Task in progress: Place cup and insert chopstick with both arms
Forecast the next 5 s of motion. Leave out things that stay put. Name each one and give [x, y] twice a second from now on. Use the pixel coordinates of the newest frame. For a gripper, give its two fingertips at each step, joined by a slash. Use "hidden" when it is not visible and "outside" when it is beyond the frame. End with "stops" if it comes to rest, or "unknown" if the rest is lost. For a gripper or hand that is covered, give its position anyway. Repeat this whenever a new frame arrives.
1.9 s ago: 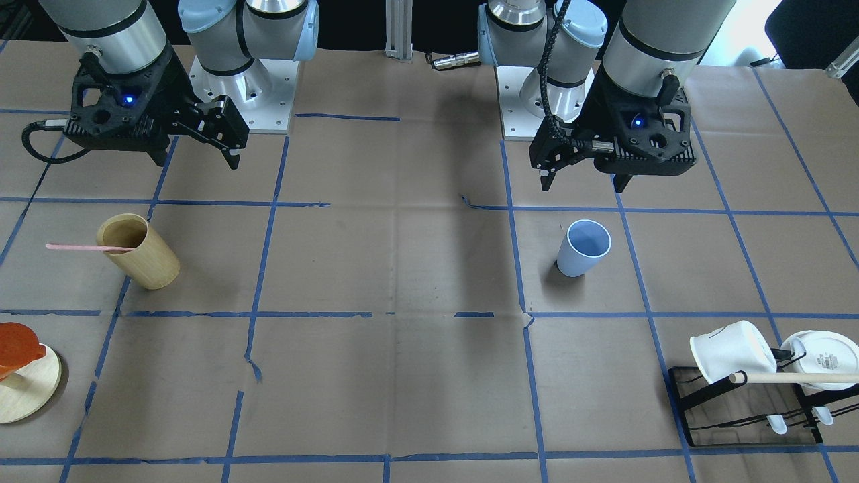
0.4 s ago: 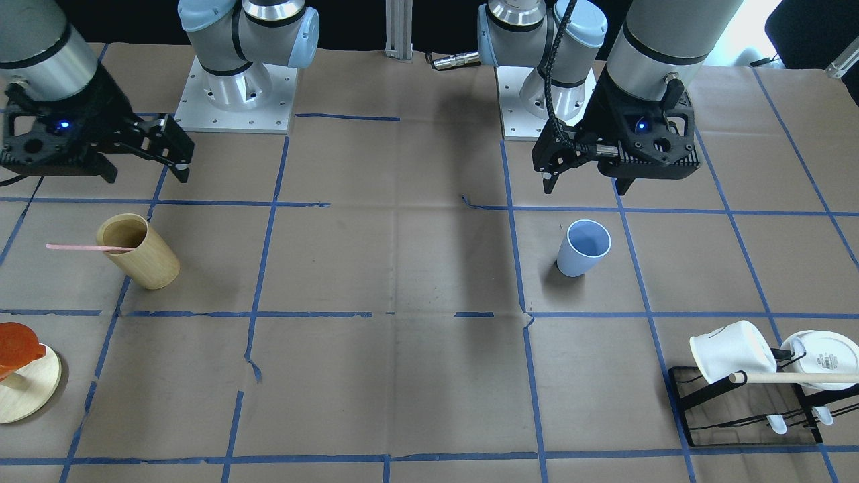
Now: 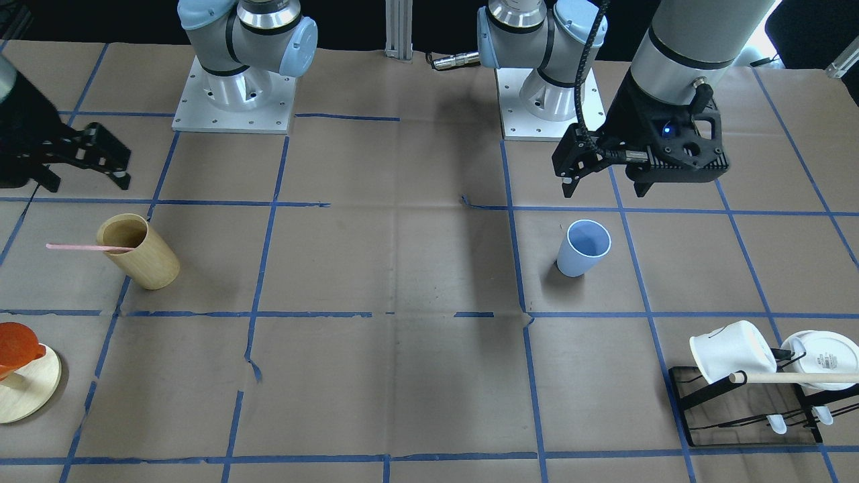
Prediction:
light blue cup: [582, 248] [582, 248] [582, 248] [582, 248] [582, 248] [582, 248] [582, 248] [571, 254] [558, 261] [525, 272] [475, 285]
pink chopstick: [98, 248] [98, 248] [98, 248] [98, 248] [99, 248] [100, 248] [101, 248] [101, 246] [102, 243] [101, 234] [98, 219]
robot's left gripper: [633, 192]/[568, 192] [663, 197]/[600, 199] [679, 214]/[623, 212] [663, 238]/[612, 236] [637, 244]/[589, 242] [627, 248]/[582, 246] [612, 251]/[589, 250] [603, 252]/[601, 252] [594, 257]/[592, 257] [544, 265]/[541, 265] [473, 279]/[471, 280]
robot's right gripper: [127, 185]/[62, 187] [75, 210]/[18, 204] [75, 232]/[27, 218] [82, 238]/[36, 222] [86, 253]/[41, 237] [88, 259]/[48, 244] [84, 253]/[64, 246] [80, 249]/[71, 245] [76, 244]/[72, 243] [51, 231]/[46, 229] [17, 193]/[11, 191]

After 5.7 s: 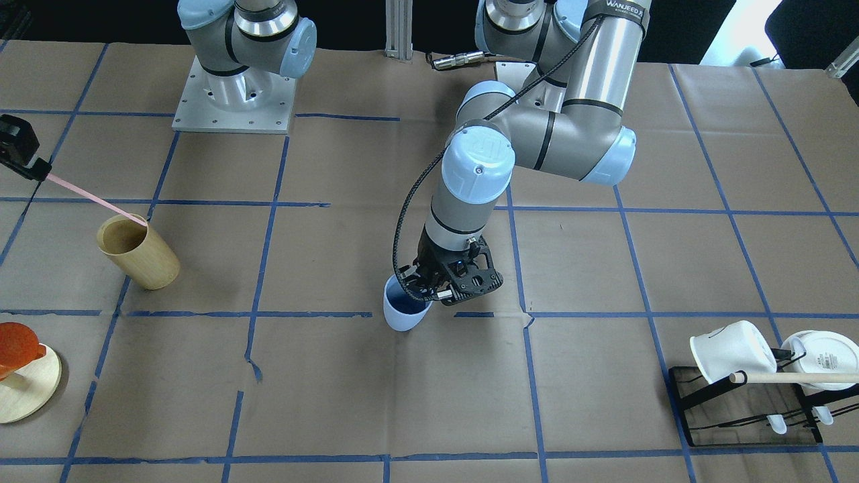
pink chopstick: [95, 199] [119, 201] [150, 202] [191, 200] [264, 214] [315, 231] [341, 248] [368, 264] [368, 278] [369, 291] [369, 299]
robot's left gripper: [428, 293]/[426, 293] [419, 292]/[416, 293] [441, 285]/[400, 297] [466, 276]/[414, 292] [517, 244]/[458, 254] [579, 197]/[513, 197] [593, 184]/[528, 182] [594, 181]/[529, 179] [596, 174]/[531, 173] [599, 172]/[534, 170] [601, 168]/[535, 167]
robot's right gripper: [44, 174]/[38, 173] [76, 176]/[70, 174] [82, 171]/[76, 169] [150, 166]/[144, 165] [238, 179]/[232, 178] [301, 199]/[295, 198] [337, 221]/[331, 220] [348, 238]/[342, 237] [354, 256]/[349, 255] [360, 273]/[351, 271] [379, 282]/[346, 273]

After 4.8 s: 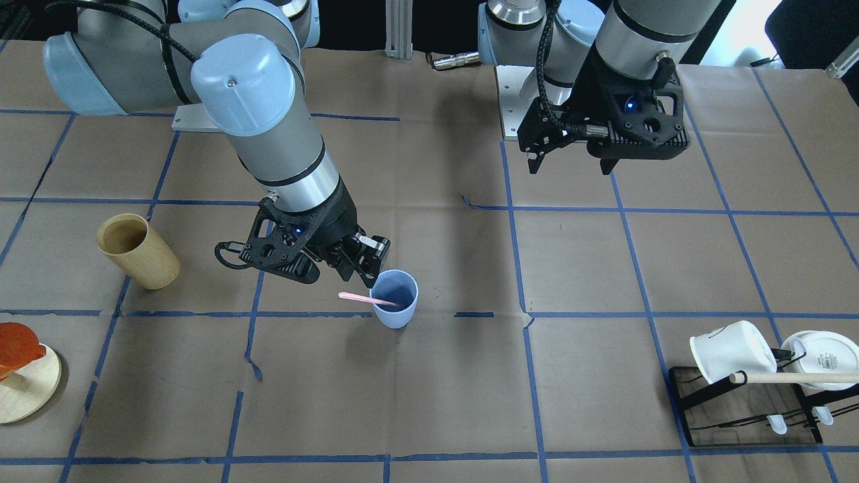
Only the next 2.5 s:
robot's right gripper: [370, 281]/[352, 276] [374, 277]/[320, 265] [273, 218]/[206, 215] [231, 161]/[162, 157] [238, 153]/[170, 149] [261, 151]/[195, 149]

